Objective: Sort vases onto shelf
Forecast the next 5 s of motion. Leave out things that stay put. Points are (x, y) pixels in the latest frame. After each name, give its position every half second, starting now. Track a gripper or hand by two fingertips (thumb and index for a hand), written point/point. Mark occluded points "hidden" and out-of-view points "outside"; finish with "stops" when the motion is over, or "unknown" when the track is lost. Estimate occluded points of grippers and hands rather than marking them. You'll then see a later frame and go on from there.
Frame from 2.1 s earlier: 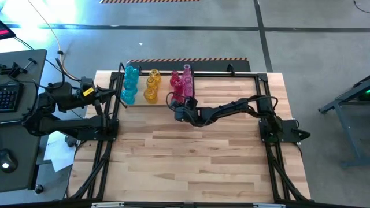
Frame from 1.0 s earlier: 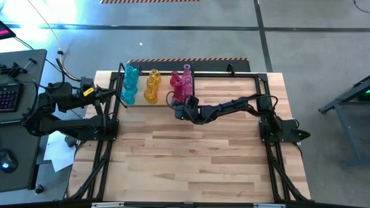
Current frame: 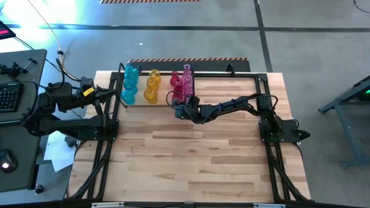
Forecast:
robot's left gripper: (117, 91)/(117, 91) (117, 91)/(117, 91) (117, 91)/(117, 91) (117, 91)/(117, 91) (80, 75)/(80, 75) (91, 98)/(91, 98) (102, 103)/(102, 103) (107, 104)/(107, 104) (107, 100)/(107, 100) stops
robot's right gripper: (178, 103)/(178, 103) (179, 102)/(179, 102) (177, 102)/(177, 102) (169, 100)/(169, 100) (193, 78)/(193, 78) (225, 106)/(225, 106) (242, 119)/(242, 119) (239, 136)/(239, 136) (225, 135)/(225, 135) (222, 125)/(222, 125) (233, 118)/(233, 118)

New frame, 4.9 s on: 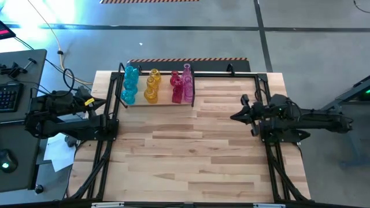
robot's left gripper: (107, 101)/(107, 101) (110, 104)/(110, 104) (118, 99)/(118, 99) (144, 107)/(144, 107) (147, 109)/(147, 109) (149, 115)/(149, 115) (149, 115)/(149, 115) (144, 108)/(144, 108) (144, 104)/(144, 104) stops

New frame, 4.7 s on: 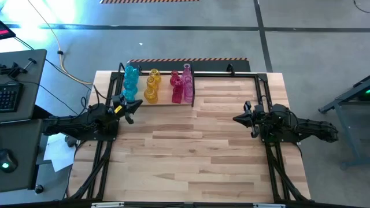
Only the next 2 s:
human hand: outside outside (0, 169)/(1, 158) (0, 164)/(4, 153) (0, 162)/(5, 151)

